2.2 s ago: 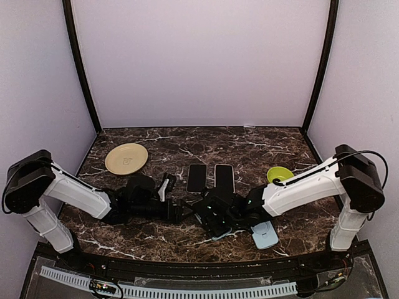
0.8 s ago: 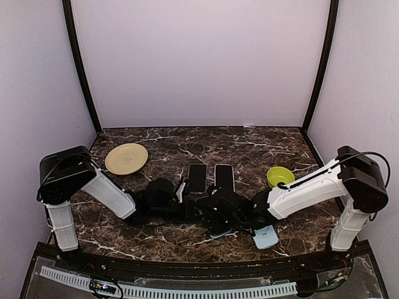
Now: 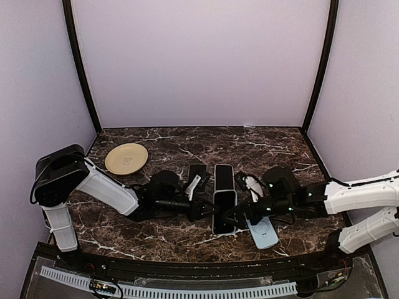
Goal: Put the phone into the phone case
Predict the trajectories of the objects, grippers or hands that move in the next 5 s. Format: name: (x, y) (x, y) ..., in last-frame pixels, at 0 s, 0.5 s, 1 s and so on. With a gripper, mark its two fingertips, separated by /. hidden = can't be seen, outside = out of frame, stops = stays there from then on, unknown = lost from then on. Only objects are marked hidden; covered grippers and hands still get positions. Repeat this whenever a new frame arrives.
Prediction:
black phone in light blue case: (224, 212) (231, 218) (232, 219) (232, 219) (233, 219) (236, 222) (233, 211) (228, 200) (224, 197) (216, 205) (212, 204)
left gripper: (218, 211)/(217, 207) (226, 219)/(224, 215) (227, 220)/(224, 217) (227, 220)/(225, 216) (229, 220)/(227, 216) (232, 222)/(230, 218) (230, 227)/(225, 218) (223, 217)/(219, 209) (221, 210)/(218, 205) (213, 215)/(210, 211) (211, 214)/(207, 210)
right gripper: (223, 217)/(227, 212) (231, 198)/(240, 179) (237, 217)/(244, 203) (234, 216)/(238, 210) (232, 216)/(235, 212) (232, 216)/(235, 212) (231, 203)/(234, 199) (226, 192)/(230, 188) (221, 191)/(225, 187) (219, 202)/(220, 182) (210, 203)/(213, 186)

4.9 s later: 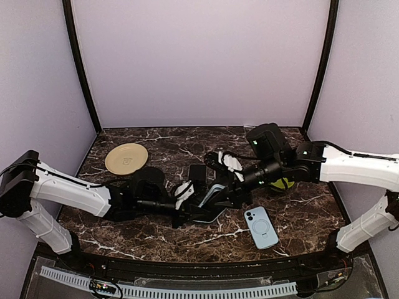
black phone in light blue case: (212, 204) (214, 208) (213, 208) (212, 206) (210, 190) (211, 189) (212, 193) (214, 197) (215, 200) (221, 194) (220, 191)
left gripper: (211, 214)/(208, 210) (210, 218)/(206, 213) (210, 216)/(207, 212) (212, 213)/(208, 209) (208, 199)/(205, 197) (209, 198)/(206, 196) (209, 194)/(206, 192) (208, 190)/(206, 188) (209, 188)/(206, 184) (212, 207)/(203, 187) (215, 201)/(210, 198)
right gripper: (210, 202)/(213, 186) (213, 205)/(214, 193) (213, 205)/(215, 195) (213, 204)/(216, 197) (218, 198)/(221, 194) (218, 193)/(221, 190) (217, 193)/(220, 190) (217, 193)/(220, 190) (217, 193)/(221, 190) (225, 188)/(228, 184) (226, 189)/(229, 183)

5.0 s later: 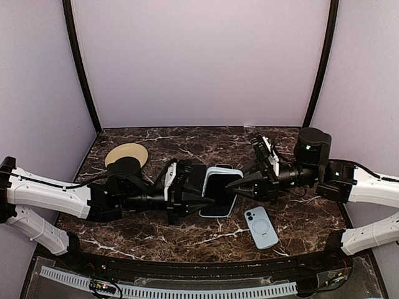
black phone in light blue case: (221, 192) (214, 183) (211, 179) (211, 181) (211, 185) (211, 188) (212, 188) (212, 189) (215, 206) (217, 224) (218, 224)
left gripper: (215, 202)/(211, 199) (208, 191)/(206, 187) (204, 186)/(203, 181) (205, 187)/(204, 182) (206, 190)/(204, 185) (207, 193)/(205, 188) (205, 196)/(201, 189) (206, 199)/(203, 195) (200, 203)/(196, 199) (194, 207)/(190, 203) (187, 205)/(184, 202)
right gripper: (226, 188)/(229, 184) (226, 196)/(228, 165) (214, 198)/(214, 153) (205, 193)/(206, 166) (203, 193)/(204, 176) (204, 198)/(204, 177) (212, 197)/(209, 169) (218, 193)/(221, 186) (219, 207)/(223, 201) (221, 221)/(223, 215) (218, 219)/(221, 214)

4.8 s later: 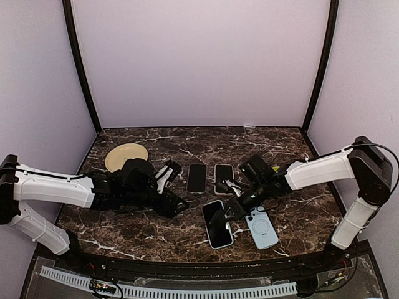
black phone in light blue case: (218, 224) (219, 225) (220, 225) (221, 225) (221, 225) (221, 225) (221, 225) (221, 225) (220, 225) (219, 226) (214, 217)
left gripper: (190, 206)/(186, 202) (184, 204)/(181, 201) (179, 202)/(177, 200) (178, 202)/(175, 199) (177, 202)/(175, 199) (177, 202)/(175, 199) (177, 201)/(175, 199) (177, 201)/(175, 198) (178, 202)/(176, 199) (178, 202)/(176, 199) (182, 203)/(179, 200)
right gripper: (221, 219)/(224, 213) (213, 220)/(216, 215) (204, 220)/(208, 217) (202, 221)/(208, 218) (202, 223)/(208, 219) (201, 225)/(218, 218) (196, 227)/(230, 215) (203, 230)/(240, 219) (208, 235)/(239, 226) (207, 235)/(231, 227) (205, 225)/(225, 220)

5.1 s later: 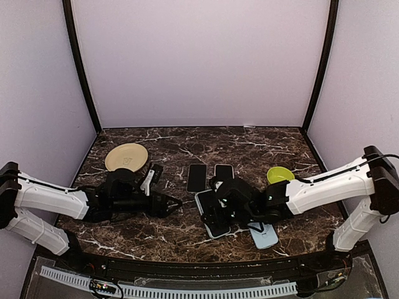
black phone in light blue case: (213, 214) (205, 199) (204, 204) (204, 210) (203, 215) (204, 218) (204, 218) (203, 217) (202, 216) (202, 214) (208, 198)
left gripper: (183, 204)/(180, 201) (196, 192)/(194, 188) (198, 198)/(195, 194) (199, 205)/(196, 201) (199, 211)/(197, 208) (199, 217)/(197, 213) (199, 218)/(197, 214) (199, 220)/(196, 216) (199, 222)/(196, 218) (199, 223)/(196, 218) (194, 211)/(189, 202)
right gripper: (204, 222)/(223, 217) (197, 212)/(215, 210) (200, 217)/(217, 218) (202, 222)/(218, 227) (206, 222)/(216, 222) (208, 218)/(209, 206) (206, 217)/(207, 207) (207, 215)/(209, 207) (208, 213)/(211, 206) (210, 210)/(213, 205) (218, 192)/(221, 188)

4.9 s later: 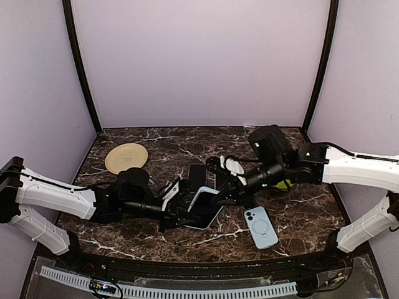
black phone in light blue case: (204, 208) (226, 154) (244, 145) (263, 139) (251, 135) (240, 140) (232, 162) (232, 168) (230, 169) stops
left gripper: (201, 219)/(197, 214) (167, 180)/(156, 149) (183, 181)/(167, 157) (186, 184)/(172, 160) (187, 189)/(175, 163) (188, 187)/(180, 158) (223, 165)/(215, 140) (233, 169)/(227, 160) (230, 169)/(225, 164) (226, 169)/(221, 165) (226, 169)/(221, 165)
right gripper: (212, 202)/(215, 198) (244, 149)/(247, 145) (271, 132)/(273, 128) (293, 125)/(295, 121) (277, 124)/(280, 120) (260, 131)/(263, 127) (248, 157)/(251, 153) (247, 164)/(251, 161) (259, 145)/(258, 134) (269, 125)/(263, 107) (231, 148)/(233, 134)

